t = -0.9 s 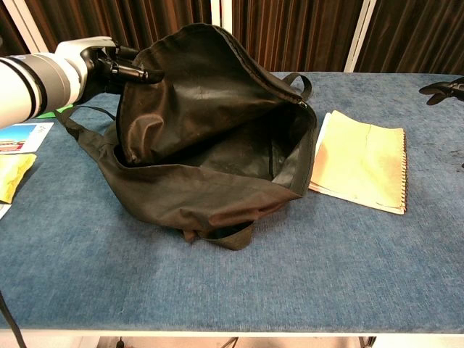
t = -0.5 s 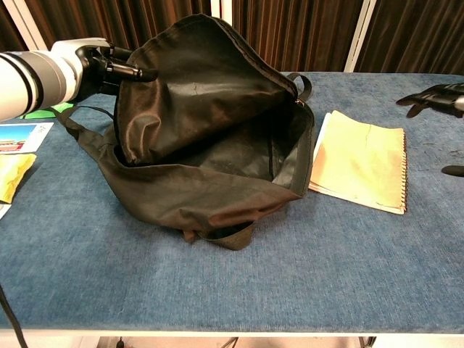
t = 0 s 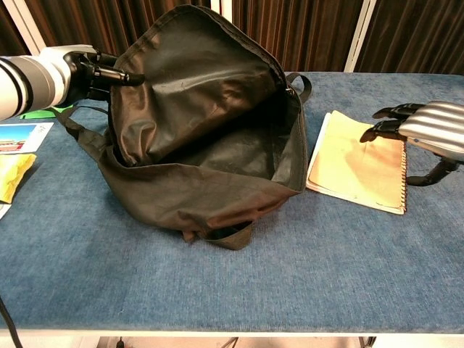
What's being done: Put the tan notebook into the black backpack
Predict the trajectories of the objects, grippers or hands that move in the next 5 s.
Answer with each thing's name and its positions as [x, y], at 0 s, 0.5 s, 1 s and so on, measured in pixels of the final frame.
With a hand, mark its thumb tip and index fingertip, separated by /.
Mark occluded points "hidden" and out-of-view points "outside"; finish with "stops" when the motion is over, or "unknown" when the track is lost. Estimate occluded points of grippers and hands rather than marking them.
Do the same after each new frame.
tan spiral notebook: [360, 162] [339, 154] [309, 133] [297, 130] [309, 131] [358, 125] [353, 92] [261, 94] [208, 119] [215, 129] [229, 130]
black backpack: [203, 132] [203, 132] [202, 130] [201, 128] [200, 128] [201, 129] [201, 127] [200, 123] [197, 121] [196, 120] [194, 119]
left robot hand: [144, 79]/[132, 65] [144, 80]/[132, 66] [143, 75]/[131, 60] [140, 72]/[128, 57] [137, 70]/[125, 55] [141, 68]/[130, 53] [148, 53]/[136, 37] [149, 34]/[138, 16] [144, 21]/[133, 5] [138, 16]/[127, 2] [128, 19]/[119, 4]
right robot hand: [405, 181]/[360, 141] [378, 171]/[341, 142] [344, 139]/[315, 117] [327, 144]/[310, 128] [338, 148]/[330, 136] [380, 132]/[380, 122] [386, 97]/[391, 80] [303, 101]/[302, 77] [236, 124]/[232, 105] [232, 138]/[224, 125] [240, 149]/[228, 127]

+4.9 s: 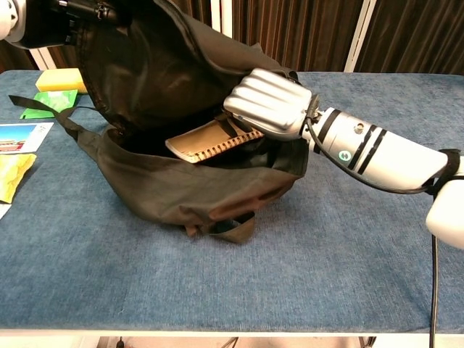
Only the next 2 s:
black backpack: [194, 119] [193, 117] [200, 132] [206, 143] [208, 142]
left robot hand: [129, 18]/[120, 3] [125, 25]/[117, 7] [124, 71]/[132, 46] [119, 121]/[143, 83] [100, 170]/[139, 108]
right robot hand: [239, 149]/[232, 136] [245, 152]/[212, 93] [354, 145]/[326, 61] [442, 140]/[416, 36] outside

